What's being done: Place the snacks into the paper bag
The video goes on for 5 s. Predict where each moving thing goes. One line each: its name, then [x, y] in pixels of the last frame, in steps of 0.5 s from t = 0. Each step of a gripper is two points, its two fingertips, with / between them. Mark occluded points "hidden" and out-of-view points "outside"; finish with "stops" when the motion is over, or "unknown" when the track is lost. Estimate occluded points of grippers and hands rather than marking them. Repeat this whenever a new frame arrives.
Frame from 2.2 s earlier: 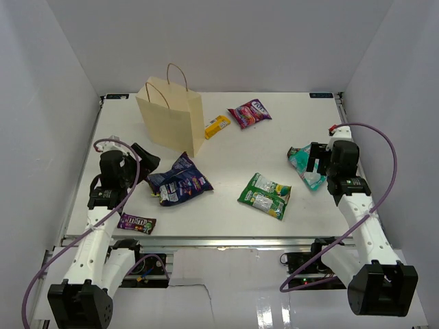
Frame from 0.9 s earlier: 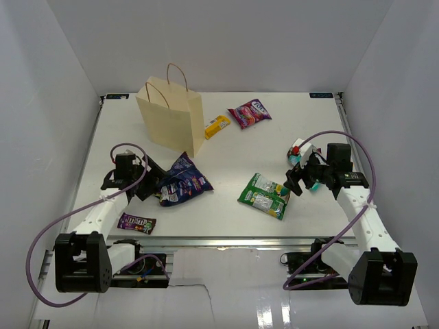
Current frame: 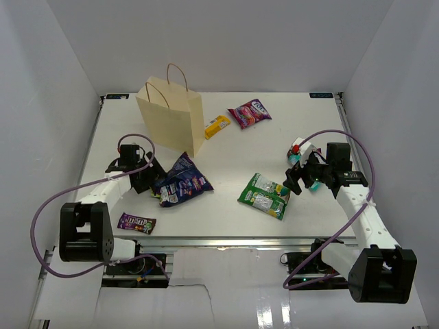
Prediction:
dark blue chip bag: [180, 182] [182, 182] [182, 176] [184, 147] [189, 106] [187, 62] [170, 61] [161, 72] [160, 87] [160, 91] hidden
robot's left gripper: [151, 186]/[166, 175] [163, 177]/[163, 177] [170, 163]/[171, 163] [177, 145]/[178, 145] [176, 90]/[176, 90] [175, 42]/[175, 43] [149, 40]/[149, 40] [150, 56]/[151, 56] [152, 72]/[152, 72] [159, 80]/[161, 80] [171, 74]/[183, 76]

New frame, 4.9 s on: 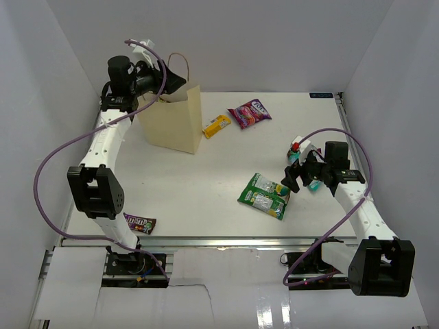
green snack bag: [265, 196] [265, 196] [265, 195] [255, 181] [218, 117] [174, 58] [173, 70] [177, 101] stops
purple and brown M&M's packet: [136, 223] [136, 223] [136, 223] [136, 223] [136, 223] [136, 223] [136, 223] [136, 223] [138, 222] [141, 219] [156, 141]
robot's left gripper: [173, 78]/[184, 80] [125, 79]/[149, 75] [145, 154]/[162, 147] [155, 183]/[166, 170] [153, 190]/[163, 175] [150, 197]/[159, 180] [147, 207]/[155, 186] [142, 218]/[151, 196] [139, 230]/[151, 210] [148, 220]/[150, 217] [166, 152]/[167, 150]
robot's right gripper: [281, 181]/[294, 166] [275, 186]/[289, 172] [269, 198]/[279, 184] [266, 191]/[266, 189] [221, 119]/[223, 115] [182, 65]/[185, 63] [180, 78]/[186, 73] [179, 93]/[196, 73] [247, 135]/[261, 114] [271, 149]/[287, 131] [279, 157]/[296, 141]

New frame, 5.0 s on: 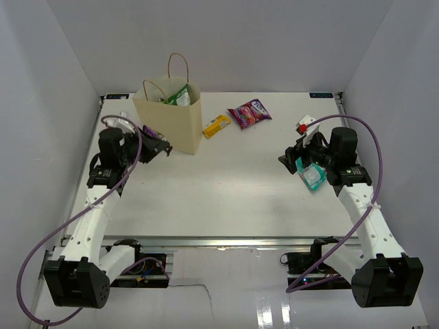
purple and brown M&M's packet: [156, 138] [164, 61] [169, 81] [174, 97] hidden hidden hidden hidden hidden hidden hidden
teal snack bag: [308, 167] [308, 167] [308, 167] [308, 167] [308, 167] [304, 167] [286, 167] [279, 171] [278, 170] [266, 175] [255, 158]
robot's left gripper: [167, 144]/[168, 143] [174, 66]/[176, 64] [176, 83]/[178, 81] [172, 81]/[180, 72] [141, 106]/[162, 102] [186, 166]/[196, 157] [240, 170]/[253, 160] [252, 175]/[265, 165] [243, 170]/[257, 158] [258, 169]/[263, 165] [248, 163]/[250, 162]
robot's right gripper: [279, 157]/[296, 141] [280, 159]/[297, 143] [281, 159]/[298, 144] [282, 159]/[301, 145] [303, 172]/[325, 165] [309, 171]/[311, 170] [286, 176]/[288, 174] [278, 180]/[279, 178] [281, 179]/[283, 177] [269, 182]/[271, 179] [265, 175]/[273, 161]

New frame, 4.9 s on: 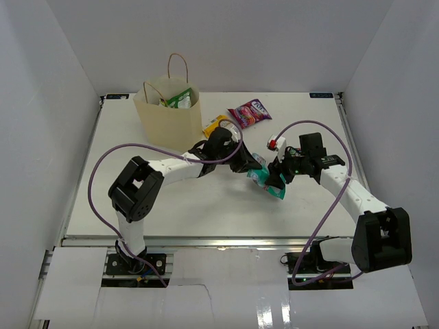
teal snack bag: [265, 176] [231, 116] [197, 75] [174, 77] [162, 76] [165, 76] [167, 96] [162, 100] stops
purple and brown candy packet: [305, 154] hidden hidden hidden hidden hidden hidden [305, 154] [305, 154] [299, 158] [234, 110]
robot's left gripper: [259, 168]/[260, 167] [205, 97]/[207, 95] [186, 70]/[188, 68] [162, 71]/[164, 69] [150, 70]/[153, 69] [152, 69]/[155, 68] [154, 84]/[170, 74] [151, 73]/[173, 68] [157, 139]/[174, 136] [160, 153]/[176, 148] [162, 162]/[177, 156]
robot's right gripper: [265, 182]/[272, 171] [269, 166]/[277, 152] [271, 167]/[280, 154] [274, 162]/[285, 150] [274, 163]/[286, 152] [275, 164]/[286, 153] [276, 164]/[288, 153] [290, 164]/[302, 151] [302, 158]/[305, 145] [297, 157]/[297, 157] [224, 120]/[225, 119]

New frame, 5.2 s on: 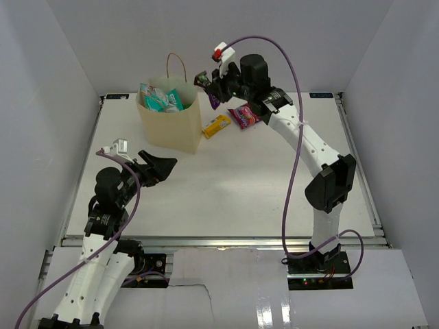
purple and brown candy packet: [208, 90] [179, 78] [185, 104] [187, 104] [187, 104] [187, 104] [187, 104] [187, 104] [187, 104] [187, 104] hidden
pink and purple candy bag: [250, 114] [250, 114] [250, 114] [250, 114] [250, 114] [252, 120] [253, 127] [252, 144] [247, 159] [238, 151] [219, 109]
robot's left gripper: [161, 164]/[175, 159] [161, 167]/[175, 161] [167, 168]/[180, 163] [208, 166]/[224, 164] [209, 171]/[225, 168] [207, 174]/[223, 170] [209, 173]/[223, 166] [227, 167]/[239, 153] [238, 174]/[248, 161] [239, 161]/[240, 161] [203, 78]/[204, 78]
robot's right gripper: [207, 88]/[208, 88] [176, 72]/[176, 71] [170, 86]/[187, 70] [245, 92]/[264, 83] [247, 126]/[259, 114] [235, 127]/[249, 115] [251, 125]/[251, 125] [255, 164]/[255, 163] [248, 168]/[249, 168] [246, 175]/[251, 155] [264, 153]/[274, 134]

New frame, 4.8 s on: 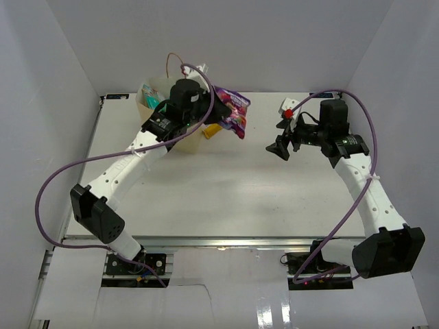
pink and purple candy bag: [229, 111] [202, 106] [175, 101] [165, 101] stops
yellow snack bar: [216, 126] [216, 126] [216, 126] [216, 126] [216, 126] [219, 128] [235, 142] [246, 158] [241, 173] [238, 170] [236, 166]
robot's left gripper: [228, 110]/[229, 110] [169, 71]/[170, 71] [163, 87]/[175, 81] [154, 86]/[178, 81] [126, 126]/[150, 122] [128, 143]/[150, 135] [141, 147]/[162, 141] [185, 169]/[196, 162] [221, 173]/[231, 164] [232, 172]/[237, 167] [234, 165]/[236, 163]
robot's right gripper: [265, 148]/[275, 127] [264, 156]/[275, 139] [263, 152]/[275, 138] [239, 133]/[254, 129] [213, 119]/[230, 119] [208, 123]/[223, 123] [227, 134]/[231, 134] [250, 159]/[250, 158] [241, 176]/[241, 176] [235, 174]/[235, 174] [238, 180]/[238, 165]

